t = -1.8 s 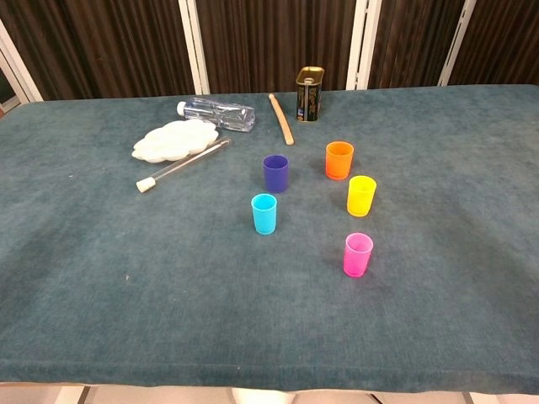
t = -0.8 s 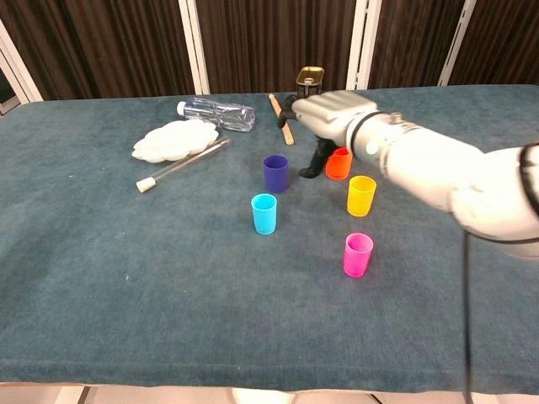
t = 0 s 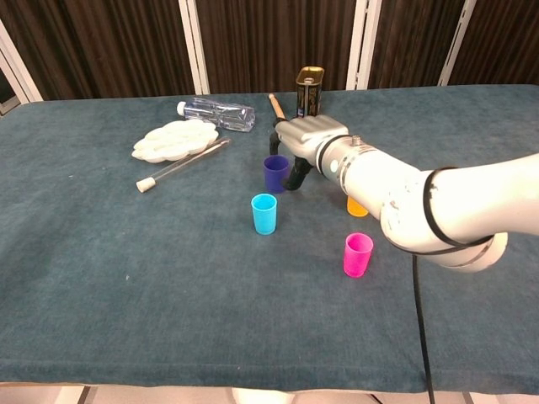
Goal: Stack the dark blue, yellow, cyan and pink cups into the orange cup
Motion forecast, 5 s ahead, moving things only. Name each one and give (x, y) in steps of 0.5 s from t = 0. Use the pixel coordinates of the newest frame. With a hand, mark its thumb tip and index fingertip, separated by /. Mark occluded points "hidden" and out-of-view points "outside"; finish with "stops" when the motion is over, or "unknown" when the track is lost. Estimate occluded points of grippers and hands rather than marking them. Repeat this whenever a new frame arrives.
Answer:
dark blue cup: (275, 173) (290, 149) (345, 109) (343, 138) (339, 159) stops
yellow cup: (360, 196) (360, 196) (360, 196) (360, 196) (360, 196) (360, 196) (360, 196) (359, 189) (349, 127) (346, 130) (341, 153)
five-fingered robot hand: (286, 185)/(274, 155) (296, 158)/(290, 130) (351, 118)/(346, 89) (350, 141)/(342, 110) (352, 149)/(333, 100) (374, 170)/(345, 125) (379, 199)/(355, 170) (370, 192)/(357, 170) (359, 132)/(353, 107) (355, 135)/(351, 112) (354, 149)/(344, 112)

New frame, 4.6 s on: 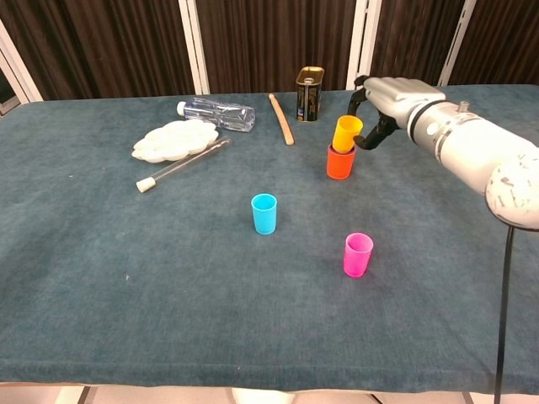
yellow cup: (346, 135) (339, 157) stops
cyan cup: (264, 214) (264, 214) (264, 214) (264, 214) (264, 214) (265, 215) (283, 147) (316, 133) (339, 142) (339, 157) (339, 157)
five-fingered robot hand: (355, 139)/(350, 117) (354, 151)/(342, 111) (312, 192)/(292, 149) (280, 221)/(257, 188) (275, 220)/(261, 195) (270, 222)/(259, 197) (286, 156)/(280, 127) (319, 141)/(314, 114) (341, 143)/(335, 108) (344, 176)/(320, 118) (376, 250)/(326, 183)

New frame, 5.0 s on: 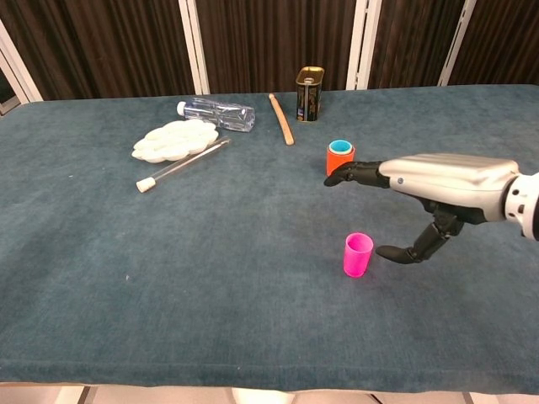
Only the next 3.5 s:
pink cup: (357, 255) (357, 255) (357, 255) (354, 246) (352, 132) (347, 119) (342, 138) (339, 156)
five-fingered robot hand: (376, 250)/(326, 183) (377, 259)/(341, 221) (369, 261)/(345, 237) (363, 252)/(345, 232) (357, 139)/(349, 115) (350, 125)/(346, 102) (345, 140)/(341, 112) (349, 146)/(340, 94)

